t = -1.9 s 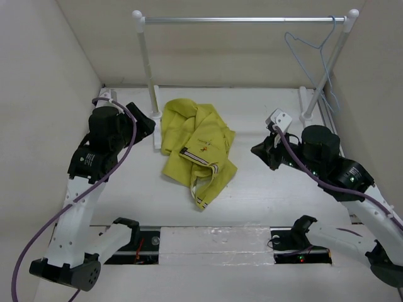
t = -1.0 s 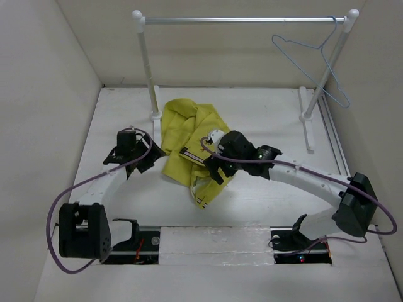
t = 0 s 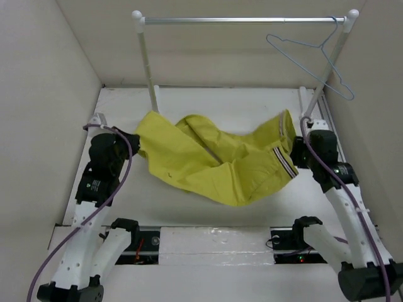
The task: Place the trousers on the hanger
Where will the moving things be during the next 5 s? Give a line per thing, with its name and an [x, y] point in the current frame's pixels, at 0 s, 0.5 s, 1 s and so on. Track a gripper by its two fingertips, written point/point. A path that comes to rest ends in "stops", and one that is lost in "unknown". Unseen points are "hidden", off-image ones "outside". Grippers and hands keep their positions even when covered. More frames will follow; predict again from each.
yellow-green trousers: [216, 157] [219, 165] [222, 172] [222, 173] [223, 173] [223, 173] [223, 173] [221, 172] [219, 171] stops
white clothes rack with metal rail: [243, 77] [243, 77] [243, 77] [243, 77] [243, 77] [243, 77] [243, 77] [243, 77] [243, 77] [237, 79] [215, 86]
blue wire hanger: [313, 57] [313, 56] [314, 55] [314, 57] [314, 57] [314, 59] [314, 59] [313, 60] [314, 61] [311, 61] [289, 62]
robot's left gripper: [138, 136]/[139, 136] [155, 170]/[157, 169] [125, 144]/[140, 134] [134, 149]/[147, 138] [138, 151]/[141, 148] [150, 136]/[160, 132] [172, 128]/[181, 129] [170, 120]/[171, 120] [165, 113]/[167, 113] [157, 100]/[160, 100] [136, 132]/[152, 125]
robot's right gripper: [290, 155]/[301, 156] [279, 150]/[300, 151] [214, 166]/[222, 158] [189, 201]/[194, 190] [212, 206]/[212, 206] [226, 210]/[230, 204] [210, 199]/[215, 189] [223, 200]/[230, 192] [228, 202]/[236, 194] [264, 149]/[279, 148] [279, 148]/[296, 150]

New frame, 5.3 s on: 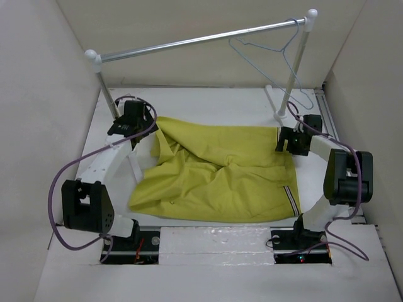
white clothes rack with metal rail: [202, 91] [203, 86] [205, 85] [220, 84] [237, 84] [236, 80] [238, 74] stops
blue wire hanger: [275, 62] [283, 59] [285, 61] [295, 60] [316, 60] [310, 62] [311, 60] [314, 60] [317, 59] [306, 56] [306, 59]
robot's left gripper: [135, 135]/[151, 127] [163, 111]/[181, 108] [149, 125]/[168, 120] [124, 155]/[139, 141] [139, 155]/[152, 147] [151, 143]/[156, 141] [151, 133]/[156, 131] [146, 129]/[157, 125] [134, 123]/[152, 114] [139, 150]/[152, 143] [150, 156]/[165, 150]
robot's right gripper: [277, 149]/[292, 152] [282, 137]/[298, 141] [286, 141]/[299, 144] [297, 146]/[304, 149] [305, 149]/[311, 152] [303, 149]/[309, 152] [305, 146]/[311, 150] [303, 142]/[311, 146] [305, 134]/[317, 141] [283, 150]/[295, 154] [278, 160]/[294, 165]

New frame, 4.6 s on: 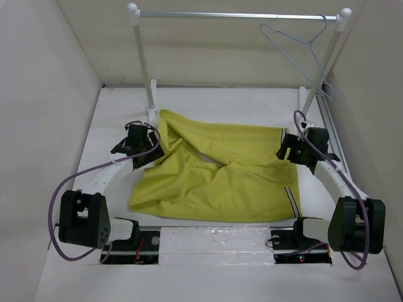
yellow-green trousers: [218, 169] [218, 168] [217, 168] [217, 169] [217, 169] [220, 168] [224, 167] stops
blue wire hanger: [302, 55] [308, 60] [305, 59] [301, 57] [303, 59] [308, 62] [309, 62] [305, 59] [308, 61] [307, 59] [300, 60]
robot's left gripper: [147, 161]/[162, 154] [149, 152]/[164, 147] [154, 143]/[156, 143] [150, 158]/[161, 151] [158, 154]/[172, 147] [161, 149]/[162, 148] [134, 129]/[136, 128] [119, 118]/[131, 115] [112, 145]/[128, 133] [120, 169]/[127, 161] [109, 143]/[110, 141]
robot's right gripper: [278, 154]/[293, 157] [279, 157]/[294, 162] [285, 160]/[286, 161] [281, 160]/[291, 162] [280, 161]/[295, 164] [285, 164]/[285, 164] [306, 155]/[306, 155] [317, 147]/[323, 151] [287, 142]/[287, 142] [248, 176]/[256, 172] [240, 175]/[248, 170]

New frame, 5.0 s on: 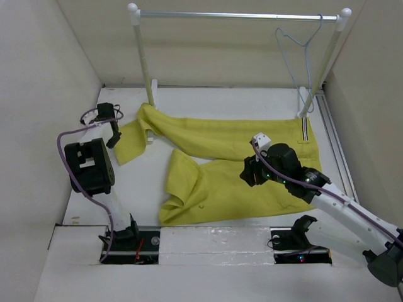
yellow-green trousers: [226, 165] [220, 165] [220, 165] [221, 164] [224, 162] [224, 162] [224, 162] [223, 162] [218, 166] [213, 168] [213, 169]
blue wire hanger: [299, 60] [311, 54] [310, 54] [308, 56] [305, 60] [304, 61] [305, 56] [303, 58] stops
robot's left gripper: [111, 146]/[112, 145] [84, 132]/[96, 117] [113, 134]/[126, 122] [126, 149]/[140, 140] [178, 164]/[193, 161] [197, 171]/[209, 166] [201, 166]/[208, 162] [183, 155]/[185, 154] [118, 173]/[123, 166] [113, 139]/[115, 136] [112, 140]/[117, 133]
robot's right gripper: [240, 175]/[248, 170] [219, 183]/[230, 173] [193, 192]/[193, 192] [220, 153]/[220, 153] [260, 192]/[260, 192] [258, 188]/[258, 188] [256, 186]/[256, 186] [247, 189]/[254, 183] [235, 181]/[244, 172] [243, 174]/[243, 174] [267, 156]/[279, 153]

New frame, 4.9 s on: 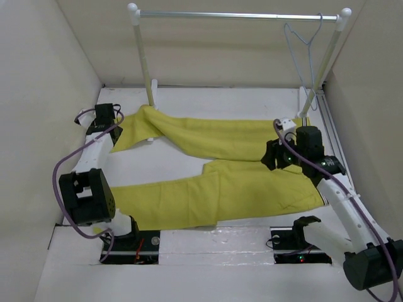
yellow-green trousers: [213, 169] [213, 169] [213, 169] [213, 169] [215, 169] [226, 168] stops
blue wire hanger: [303, 60] [307, 59] [305, 57] [300, 55] [303, 55] [304, 55] [292, 55] [280, 55] [286, 57] [282, 52] [283, 55]
robot's left gripper: [111, 141]/[115, 134] [118, 143]/[125, 133] [120, 138]/[127, 129] [119, 141]/[125, 131] [120, 148]/[125, 139] [117, 148]/[123, 139] [103, 136]/[110, 122] [106, 164]/[110, 155] [94, 140]/[95, 139] [101, 163]/[107, 153] [99, 153]/[99, 152]
robot's right gripper: [261, 160]/[272, 155] [308, 142]/[320, 148] [316, 132]/[326, 137] [312, 137]/[318, 142] [319, 138]/[319, 138] [337, 136]/[337, 136] [310, 122]/[323, 127] [293, 142]/[306, 145] [274, 161]/[287, 161] [257, 167]/[269, 164] [242, 171]/[253, 165]

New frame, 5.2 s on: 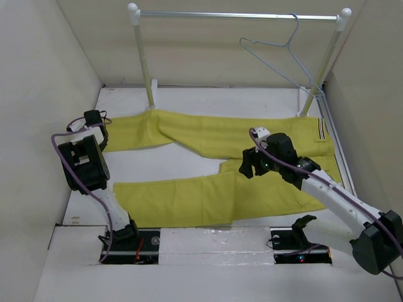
blue wire hanger: [284, 56] [279, 58] [281, 60] [277, 60] [285, 61] [282, 60] [276, 56] stops
robot's left gripper: [96, 153]/[97, 152] [93, 145]/[99, 136] [100, 153]/[105, 146] [98, 147]/[99, 146] [85, 127]/[86, 126] [87, 151]/[93, 145] [89, 130]/[98, 118] [99, 137]/[108, 126] [103, 148]/[111, 138] [122, 175]/[129, 165] [116, 174]/[122, 163]
robot's right gripper: [239, 170]/[251, 164] [231, 174]/[242, 167] [224, 176]/[233, 168] [221, 172]/[231, 164] [226, 169]/[235, 161] [228, 167]/[230, 166] [181, 197]/[187, 184] [168, 185]/[168, 185] [155, 170]/[155, 170] [182, 161]/[182, 161] [252, 165]/[252, 165]

